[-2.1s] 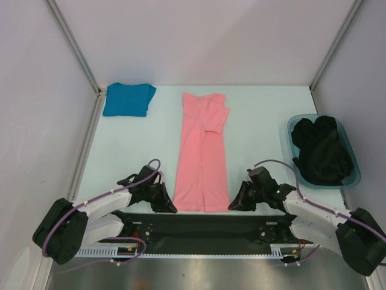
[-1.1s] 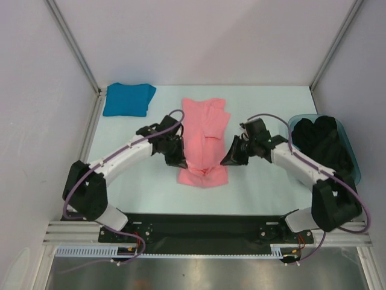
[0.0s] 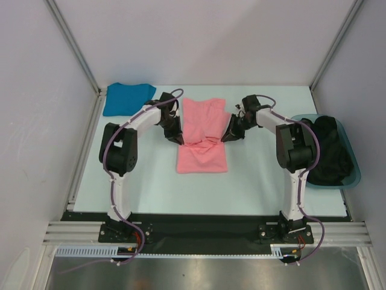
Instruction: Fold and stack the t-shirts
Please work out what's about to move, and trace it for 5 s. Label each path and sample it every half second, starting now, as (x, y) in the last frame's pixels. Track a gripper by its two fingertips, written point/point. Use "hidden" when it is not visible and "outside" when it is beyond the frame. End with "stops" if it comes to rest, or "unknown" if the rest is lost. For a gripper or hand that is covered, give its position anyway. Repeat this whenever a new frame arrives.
robot's left gripper: (182, 143)/(183, 143) (176, 139)/(182, 138) (191, 150)/(193, 150) (194, 141)/(196, 140) (191, 139)/(194, 138) (185, 150)/(188, 149) (179, 163)/(182, 162) (182, 162)/(186, 161) (183, 170)/(186, 168) (172, 178)/(182, 175) (175, 177)/(184, 172)
robot's right gripper: (223, 141)/(223, 141) (225, 131)/(230, 133) (204, 144)/(204, 144) (209, 136)/(209, 136) (221, 132)/(221, 132) (218, 135)/(218, 135) (227, 138)/(227, 138) (212, 159)/(213, 159) (223, 172)/(223, 172) (227, 173)/(233, 176) (222, 170)/(227, 175)

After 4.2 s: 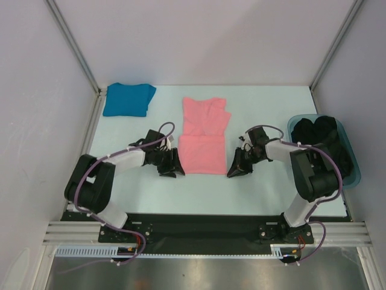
pink t-shirt: (204, 136) (204, 136) (204, 136) (204, 137) (206, 146) (208, 147) (207, 141) (208, 139) (206, 134) stops
robot's left gripper: (176, 176)/(184, 173) (172, 179)/(183, 175) (176, 176)/(183, 172) (179, 174)/(179, 174) (182, 198)/(182, 198) (187, 159)/(187, 159) (185, 123)/(185, 123) (190, 125)/(190, 125) (185, 115)/(185, 115) (178, 114)/(186, 111) (188, 115)/(192, 114)
robot's right gripper: (228, 175)/(229, 175) (225, 173)/(231, 177) (221, 170)/(225, 174) (223, 175)/(223, 175) (235, 196)/(235, 196) (231, 159)/(231, 159) (226, 125)/(226, 125) (225, 120)/(225, 120) (222, 115)/(222, 115) (219, 105)/(224, 110) (224, 112)/(228, 114)

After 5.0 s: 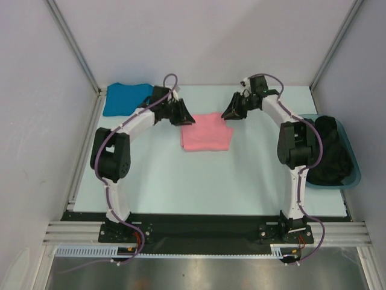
robot's left gripper: (191, 122)/(194, 121) (190, 148)/(192, 148) (181, 152)/(184, 151) (159, 147)/(165, 145) (146, 168)/(155, 164) (138, 168)/(145, 159) (138, 170)/(146, 157) (151, 164)/(157, 149) (172, 145)/(178, 130) (181, 146)/(186, 130) (188, 143)/(193, 129)
robot's right gripper: (222, 117)/(224, 119) (223, 145)/(223, 145) (229, 148)/(229, 148) (194, 147)/(206, 142) (191, 170)/(199, 156) (192, 162)/(196, 146) (191, 155)/(192, 150) (194, 151)/(194, 151) (193, 149)/(193, 149) (192, 146)/(192, 146) (191, 146)/(191, 146)

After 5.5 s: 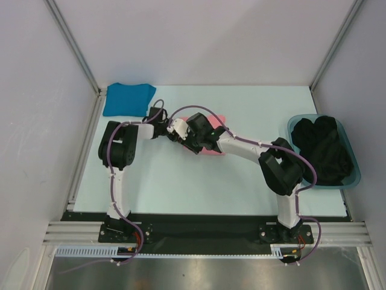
pink t-shirt: (204, 135) (195, 123) (183, 110) (162, 99) (153, 94) (142, 87) (134, 92) (130, 96) stops
robot's left gripper: (191, 135)/(191, 135) (185, 120)/(185, 120) (172, 102)/(172, 102) (151, 90)/(151, 90) (145, 85)/(145, 85) (136, 77)/(136, 77) (127, 86)/(127, 86) (116, 92)/(119, 92) (100, 92)/(107, 90) (107, 92)/(111, 91) (112, 104)/(112, 104)
robot's right gripper: (190, 148)/(192, 144) (213, 153)/(226, 144) (224, 179)/(238, 172) (223, 177)/(237, 172) (219, 169)/(232, 165) (217, 167)/(230, 163) (215, 164)/(227, 160) (206, 160)/(218, 156) (202, 160)/(214, 157) (203, 164)/(215, 161) (205, 162)/(217, 159)

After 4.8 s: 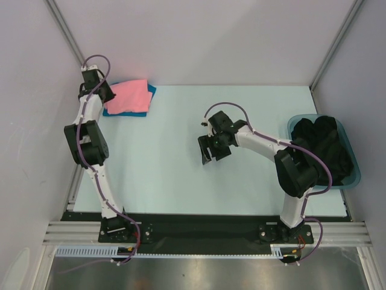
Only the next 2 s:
robot's left gripper: (112, 97)/(113, 96) (108, 110)/(108, 110) (116, 108)/(119, 106) (164, 157)/(170, 155) (165, 179)/(170, 178)
robot's right gripper: (204, 163)/(216, 159) (205, 159)/(217, 156) (212, 164)/(224, 161) (230, 167)/(244, 169) (239, 176)/(248, 181)

